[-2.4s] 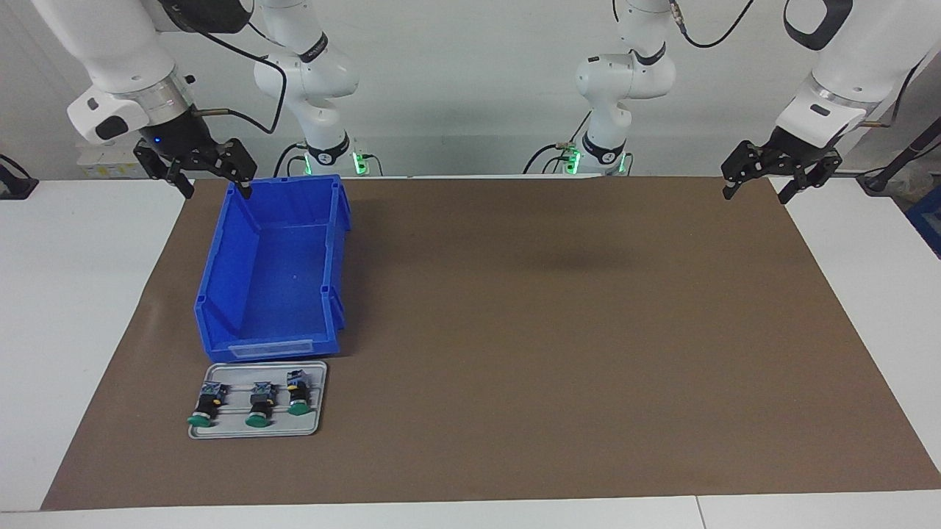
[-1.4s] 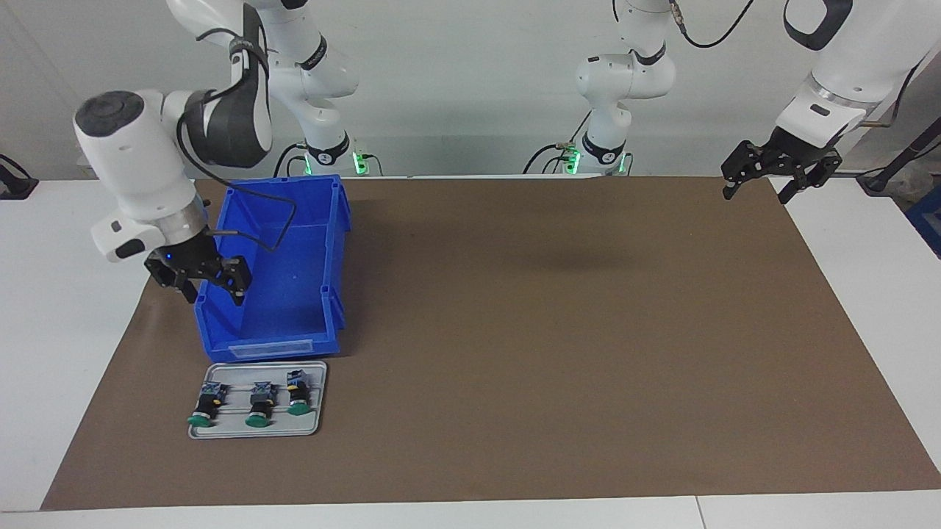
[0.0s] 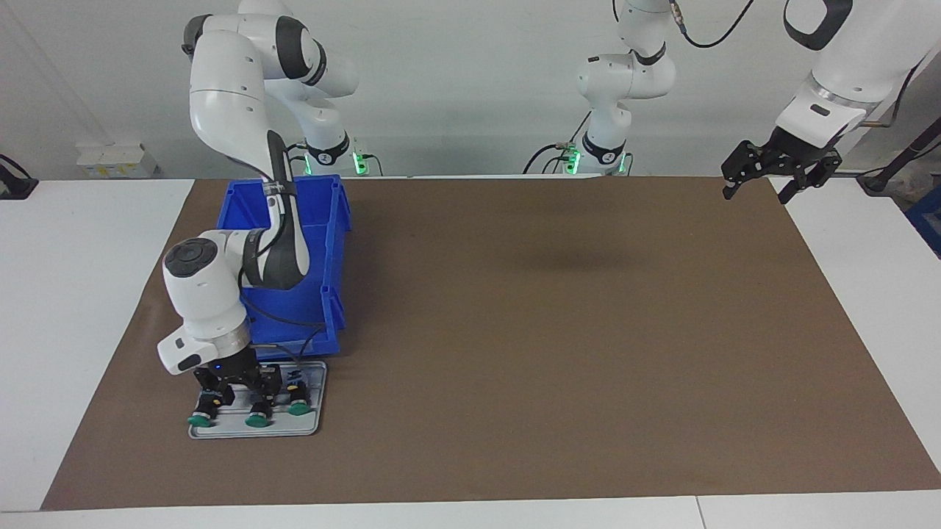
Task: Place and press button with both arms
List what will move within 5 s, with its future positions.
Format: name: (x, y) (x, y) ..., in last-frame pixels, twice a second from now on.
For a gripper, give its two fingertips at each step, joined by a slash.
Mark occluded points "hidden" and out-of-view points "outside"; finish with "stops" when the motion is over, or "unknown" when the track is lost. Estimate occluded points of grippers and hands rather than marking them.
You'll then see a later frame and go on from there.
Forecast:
green push button: (260, 404) (260, 404) (260, 404) (260, 404) (283, 392) (335, 373) (421, 347) (487, 332) stops
robot's left gripper: (731, 194)/(783, 198) (731, 194)/(783, 198) (731, 194)/(783, 198) (731, 194)/(783, 198) (731, 194)/(783, 198) (731, 194)/(783, 198) (731, 194)/(783, 198) (731, 194)/(783, 198) (731, 194)/(783, 198) (730, 194)/(782, 198) (711, 195)/(764, 205)
robot's right gripper: (230, 401)/(266, 404) (243, 402)/(274, 404) (248, 398)/(278, 401) (250, 400)/(269, 401) (239, 387)/(259, 389) (347, 353)/(363, 364) (452, 322)/(462, 336) (493, 326)/(498, 341) (498, 326)/(502, 341) (463, 299)/(470, 337) (338, 224)/(363, 260)

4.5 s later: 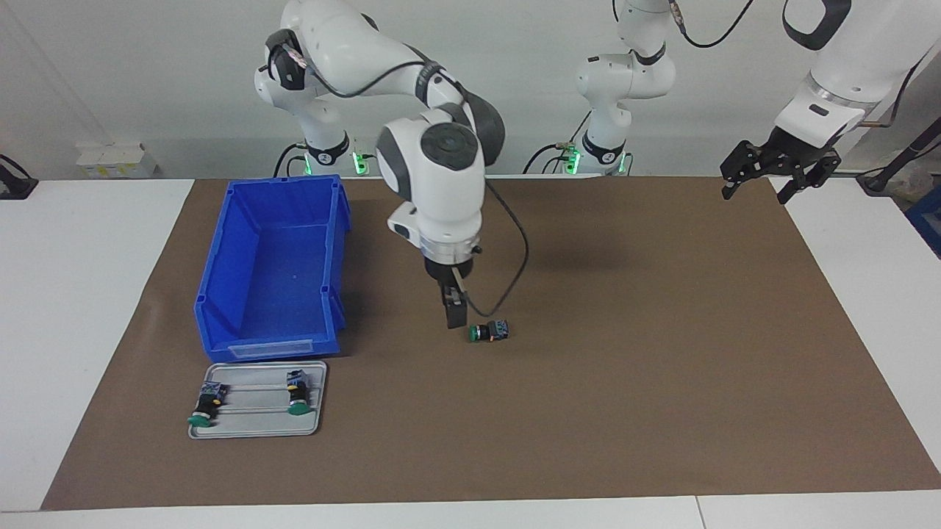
robot's left gripper: (730, 194)/(782, 198) (706, 195)/(758, 206) (646, 206)/(687, 232) (592, 229)/(614, 261) (557, 266)/(573, 297) (510, 294)/(523, 323) (490, 306)/(503, 334) (478, 318)/(490, 345) (477, 324)/(489, 349) (478, 328)/(489, 349) (480, 335)/(486, 346)
robot's right gripper: (455, 293)/(463, 332) (325, 220)/(352, 255) (223, 213)/(264, 234) (231, 245)/(277, 254) (246, 233)/(292, 236) (230, 216)/(279, 220) stops

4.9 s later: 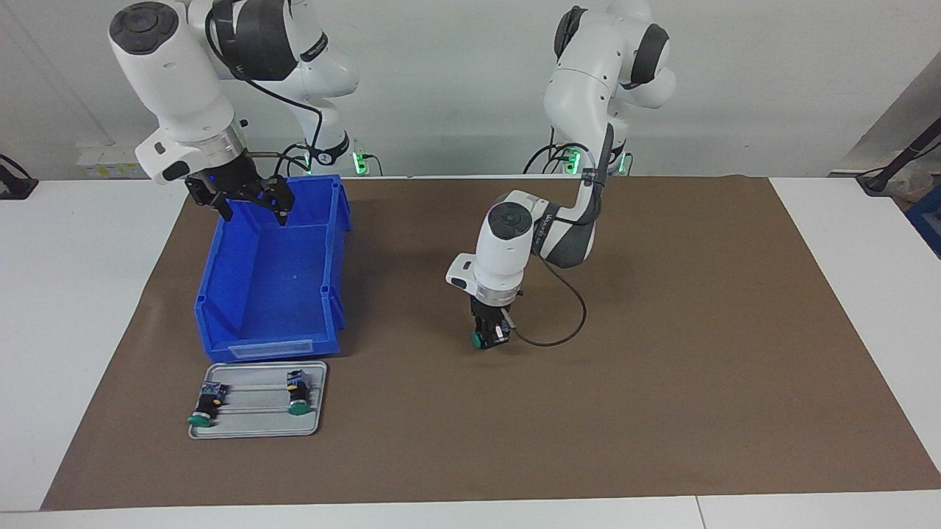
green push button: (490, 335) (495, 335) (544, 321) (588, 320) (611, 320) (596, 316) (573, 311) (551, 305) (537, 296) stops
robot's left gripper: (480, 335)/(486, 346) (485, 335)/(491, 347) (532, 320)/(541, 333) (587, 317)/(597, 330) (605, 318)/(615, 331) (588, 313)/(599, 325) (552, 309)/(563, 320) (536, 301)/(546, 311) (527, 294)/(537, 304) (530, 289)/(539, 299) (528, 279)/(551, 304)

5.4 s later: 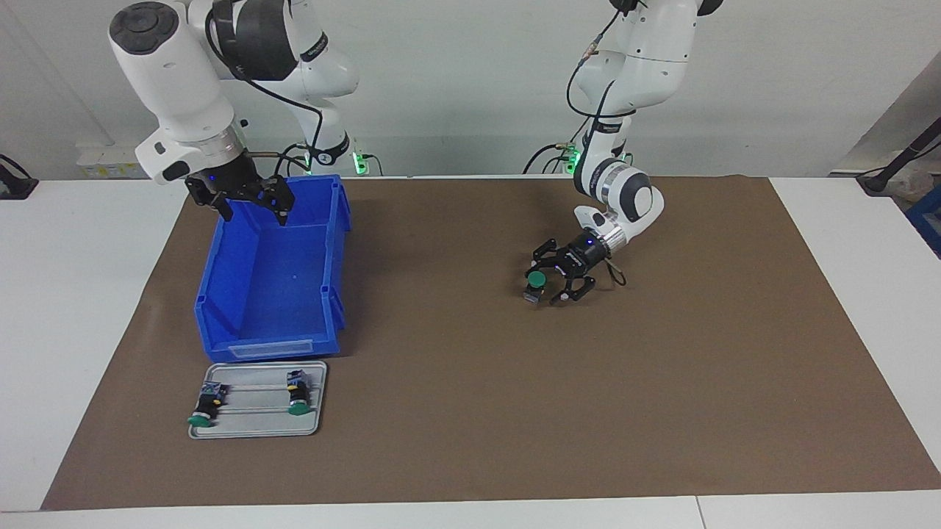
robot's left gripper: (528, 278)/(551, 303) (550, 275)/(571, 300) (575, 268)/(595, 296) (600, 257)/(619, 288) (591, 247)/(615, 276) (569, 254)/(583, 267) (567, 259)/(567, 259) (555, 269)/(555, 269) (539, 281)/(539, 281) (538, 282)/(539, 282) (562, 275)/(569, 277)

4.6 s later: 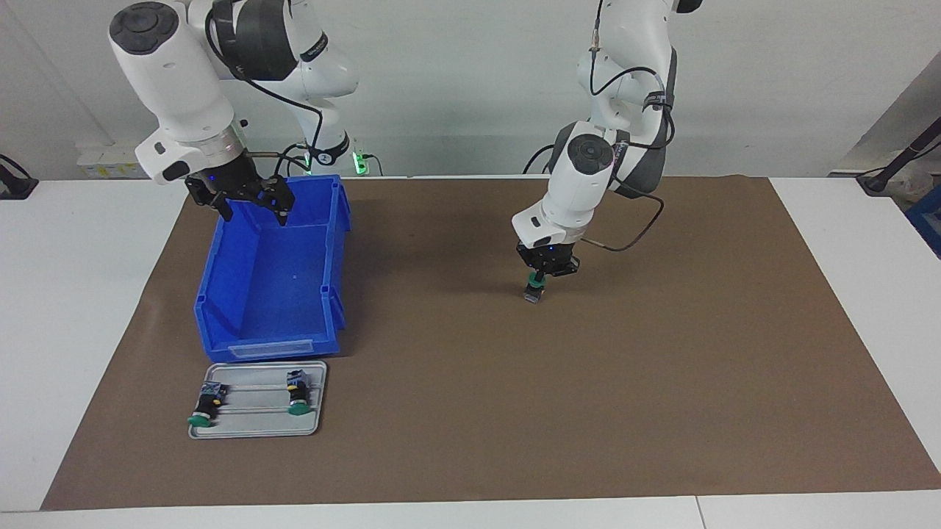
robot's left gripper: (538, 279)/(539, 279) (573, 272)/(589, 277) (642, 250)/(685, 256) (713, 214)/(765, 218) (727, 184)/(781, 189) (719, 178)/(771, 183) stops

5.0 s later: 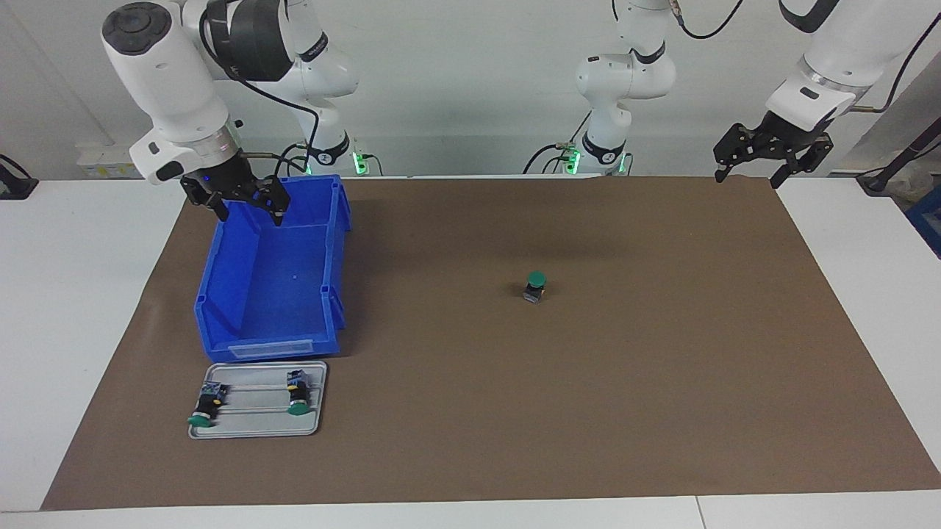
robot's right gripper: (228, 217)/(278, 221) (222, 220)/(271, 225) (317, 242)/(365, 245) (453, 263)/(494, 268) (505, 280)/(540, 289) (520, 291)/(555, 299) (523, 295)/(557, 302) (519, 295)/(552, 303) stops

